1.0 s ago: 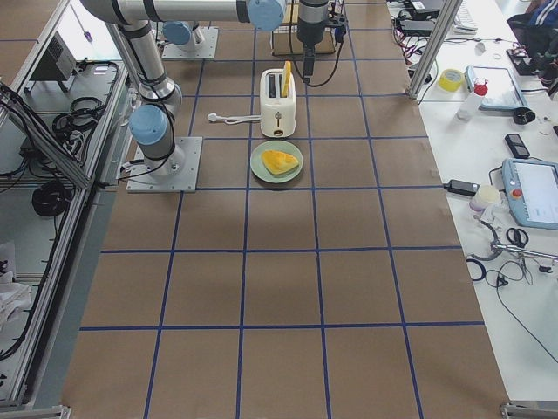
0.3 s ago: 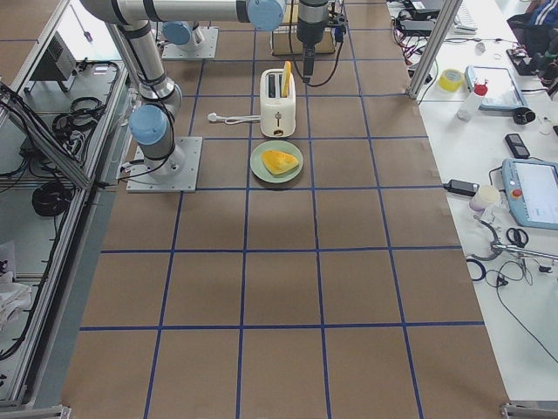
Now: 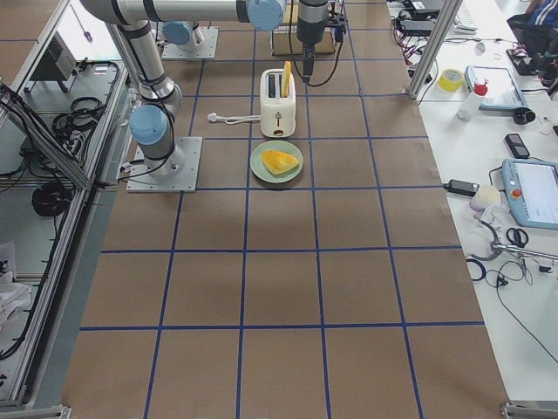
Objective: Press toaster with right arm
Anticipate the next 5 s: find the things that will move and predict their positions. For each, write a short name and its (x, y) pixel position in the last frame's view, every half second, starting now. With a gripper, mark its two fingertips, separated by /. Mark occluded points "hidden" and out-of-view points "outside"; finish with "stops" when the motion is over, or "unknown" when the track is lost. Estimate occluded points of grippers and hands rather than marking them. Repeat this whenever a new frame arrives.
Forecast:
black robot gripper: (307, 82)/(307, 80) (304, 76)/(305, 74) (296, 85)/(297, 84) (288, 96)/(289, 95) (279, 107)/(281, 107) (278, 111)/(280, 111) (277, 114)/(280, 114) (277, 119)/(280, 119) (277, 124)/(280, 124) (278, 122)/(281, 122) (279, 118)/(281, 118)

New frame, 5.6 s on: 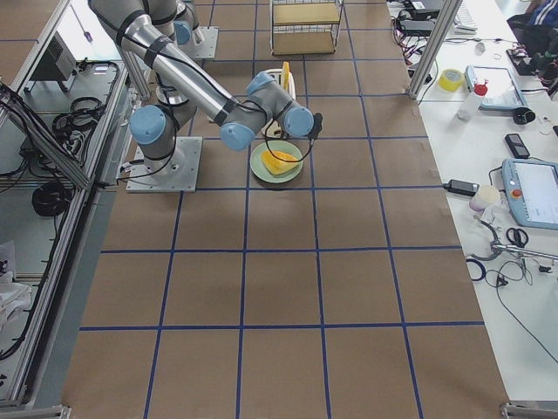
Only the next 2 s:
black robot gripper: (281, 113)/(282, 113) (298, 108)/(299, 107) (304, 98)/(304, 96) (308, 87)/(309, 85) (313, 76)/(313, 74)

